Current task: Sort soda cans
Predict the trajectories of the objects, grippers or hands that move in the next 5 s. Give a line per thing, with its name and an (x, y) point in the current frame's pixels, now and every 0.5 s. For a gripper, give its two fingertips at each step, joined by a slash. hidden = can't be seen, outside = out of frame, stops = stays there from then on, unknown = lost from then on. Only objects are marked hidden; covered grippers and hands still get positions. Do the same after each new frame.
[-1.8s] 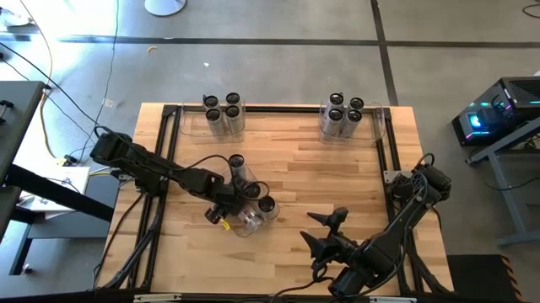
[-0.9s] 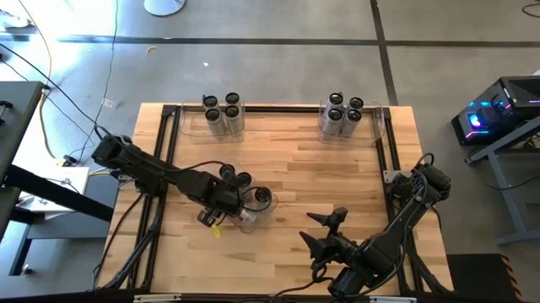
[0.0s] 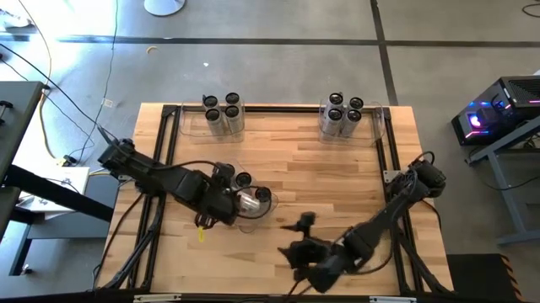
silver soda can: (243, 201) (241, 205) (237, 207) (242, 198) (243, 191) (241, 186) (239, 181) (240, 178) (242, 176) (244, 173) (254, 187)
robot's left gripper: (227, 186)/(222, 198) (229, 188)/(224, 200) (230, 196)/(223, 204) (233, 192)/(226, 199) (234, 191)/(227, 198) (236, 187)/(228, 192) (238, 181)/(231, 187) (238, 177)/(232, 184) (238, 177)/(232, 185) (220, 166)/(219, 181) (220, 169)/(221, 183)
robot's right gripper: (277, 245)/(280, 225) (247, 225)/(250, 205) (244, 223)/(246, 204) (245, 211)/(249, 193) (250, 200)/(256, 182) (247, 196)/(253, 178) (247, 192)/(251, 173) (244, 187)/(248, 169) (245, 186)/(248, 171) (254, 181)/(260, 167) (263, 197)/(267, 182)

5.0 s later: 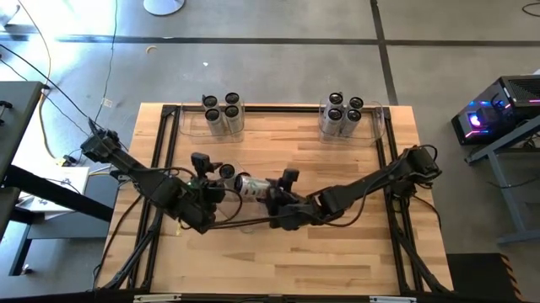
silver soda can: (254, 187) (243, 193) (270, 202) (264, 199) (263, 204) (267, 204) (262, 186) (262, 186) (245, 190) (229, 193) (226, 199)
robot's left gripper: (220, 169)/(221, 183) (224, 167)/(220, 178) (200, 154)/(206, 171) (224, 171)/(226, 191) (260, 193)/(258, 216) (268, 191)/(265, 214) (271, 176)/(271, 201) (270, 178)/(270, 198) (259, 179)/(260, 197) (232, 177)/(236, 194) (228, 184)/(233, 199)
robot's right gripper: (263, 197)/(267, 182) (251, 204)/(253, 187) (274, 216)/(275, 198) (258, 210)/(259, 191) (259, 213)/(259, 194) (258, 208)/(260, 190) (257, 190)/(263, 174) (256, 191)/(262, 174) (258, 189)/(268, 169) (273, 205)/(283, 185) (279, 224)/(287, 202)

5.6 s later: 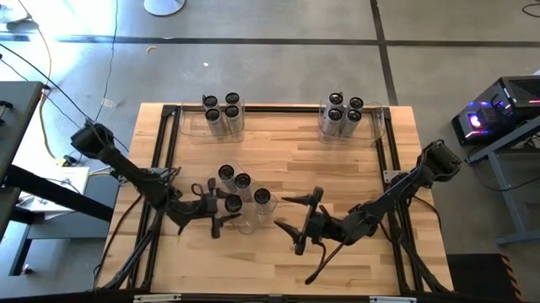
silver soda can: (236, 210) (246, 213) stops
silver soda can: (229, 180) (229, 180) (229, 179) (229, 179) (229, 180) (229, 182) (228, 183) (228, 184) (228, 182) (229, 181) (228, 195)
robot's left gripper: (240, 198)/(242, 214) (251, 200)/(250, 217) (253, 202)/(251, 219) (250, 199)/(248, 217) (231, 180)/(231, 199) (224, 164)/(225, 184) (226, 158)/(228, 178) (227, 159)/(228, 179) (224, 164)/(224, 183) (230, 167)/(229, 186) (221, 181)/(220, 194)

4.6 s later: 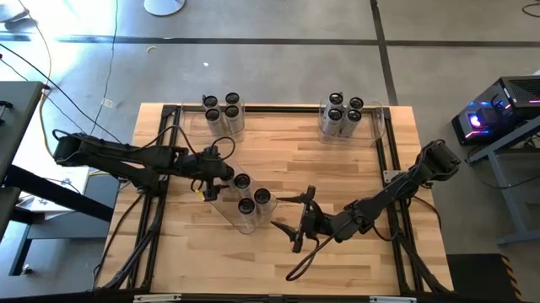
clear plastic bin: (239, 198) (239, 198) (239, 198) (239, 198) (239, 198) (239, 198) (250, 195) (262, 192) (267, 184) (265, 175) (266, 175)
silver soda can: (248, 214) (248, 214) (249, 214) (250, 215) (250, 215) (250, 215) (254, 212) (258, 209) (261, 200) (264, 191) (265, 191)
silver soda can: (229, 181) (227, 197) (231, 205) (236, 205) (236, 204) (237, 204) (248, 199) (259, 193) (263, 185) (261, 176) (262, 177)
silver soda can: (244, 188) (244, 188) (244, 188) (244, 188) (244, 188) (244, 188) (258, 187) (272, 186) (278, 180) (277, 172) (278, 173)
silver soda can: (263, 203) (263, 203) (264, 203) (264, 203) (264, 203) (264, 203) (270, 203) (275, 203) (279, 197) (281, 188) (282, 189)
robot's left gripper: (229, 168)/(229, 186) (222, 184)/(220, 198) (237, 194)/(234, 209) (237, 190)/(233, 208) (220, 193)/(219, 211) (212, 215)/(215, 228) (221, 207)/(224, 213) (241, 192)/(243, 197) (244, 185)/(246, 189) (235, 192)/(237, 196) (235, 192)/(237, 196)
robot's right gripper: (271, 220)/(277, 199) (271, 221)/(277, 199) (271, 221)/(277, 199) (273, 237)/(273, 215) (275, 246)/(271, 226) (264, 232)/(261, 219) (266, 223)/(265, 218) (270, 228)/(270, 227) (272, 218)/(272, 217) (276, 206)/(276, 205) (275, 212)/(275, 205)

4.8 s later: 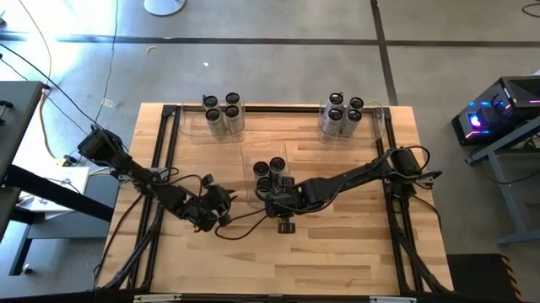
clear plastic bin: (266, 175) (266, 175) (268, 174) (274, 172) (278, 170) (278, 170) (280, 160) (277, 144) (278, 135) (278, 131) (279, 130)
silver soda can: (265, 191) (265, 191) (266, 190) (270, 188) (272, 186) (272, 186) (273, 173) (273, 157) (274, 147) (274, 143) (276, 141)
silver soda can: (262, 177) (262, 177) (263, 176) (268, 173) (272, 171) (272, 171) (274, 158) (272, 143) (273, 133) (273, 130) (275, 128)
silver soda can: (278, 173) (278, 173) (279, 172) (284, 171) (288, 170) (288, 170) (290, 158) (287, 142) (288, 132) (288, 128) (289, 127)
silver soda can: (282, 189) (282, 189) (283, 189) (287, 188) (289, 188) (289, 188) (289, 176) (289, 159) (289, 148) (289, 144) (291, 142)
robot's left gripper: (235, 192)/(237, 196) (235, 193)/(237, 198) (241, 196)/(243, 200) (252, 182)/(254, 185) (246, 178)/(247, 181) (251, 201)/(251, 201) (257, 188)/(257, 188) (258, 175)/(258, 175) (256, 158)/(256, 158) (254, 165)/(254, 165) (262, 162)/(262, 162)
robot's right gripper: (276, 209)/(276, 206) (281, 211)/(281, 201) (304, 210)/(307, 200) (299, 205)/(302, 197) (301, 199)/(304, 191) (295, 212)/(296, 209) (291, 193)/(291, 192) (292, 175)/(292, 175) (293, 164)/(293, 164) (295, 164)/(295, 164) (289, 168)/(289, 168)

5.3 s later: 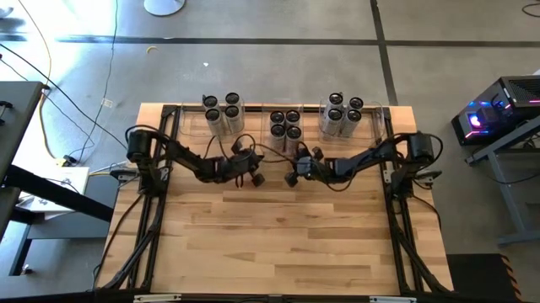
clear plastic bin: (213, 121) (213, 121) (213, 121) (213, 121) (213, 121) (213, 121) (216, 128) (227, 148) (233, 167) (235, 176) (235, 178)
silver soda can: (213, 111) (213, 111) (213, 111) (213, 111) (213, 110) (213, 109) (217, 120) (232, 142) (237, 162) (240, 171) (240, 173)
silver soda can: (235, 108) (235, 108) (235, 108) (235, 108) (234, 108) (234, 108) (234, 117) (250, 138) (255, 163) (257, 175) (256, 177)
silver soda can: (216, 123) (216, 123) (216, 123) (216, 123) (217, 122) (219, 120) (205, 122) (222, 149) (224, 168) (224, 177) (222, 178)
silver soda can: (235, 120) (235, 120) (235, 120) (235, 120) (235, 120) (235, 120) (237, 130) (249, 151) (249, 179) (249, 190) (248, 192)
robot's left gripper: (263, 155)/(263, 155) (251, 171)/(251, 171) (230, 162)/(233, 168) (236, 129)/(242, 142) (236, 128)/(241, 136) (240, 135)/(241, 136) (245, 145)/(245, 146) (252, 169)/(253, 170) (250, 204)/(249, 204) (248, 209)/(247, 213) (248, 209)/(245, 220)
robot's right gripper: (290, 160)/(290, 160) (289, 170)/(289, 170) (282, 195)/(283, 195) (281, 212)/(281, 209) (281, 212)/(282, 209) (281, 212)/(282, 209) (281, 212)/(282, 209) (281, 212)/(281, 209) (279, 211)/(279, 208) (264, 210)/(264, 207) (264, 199)/(262, 189)

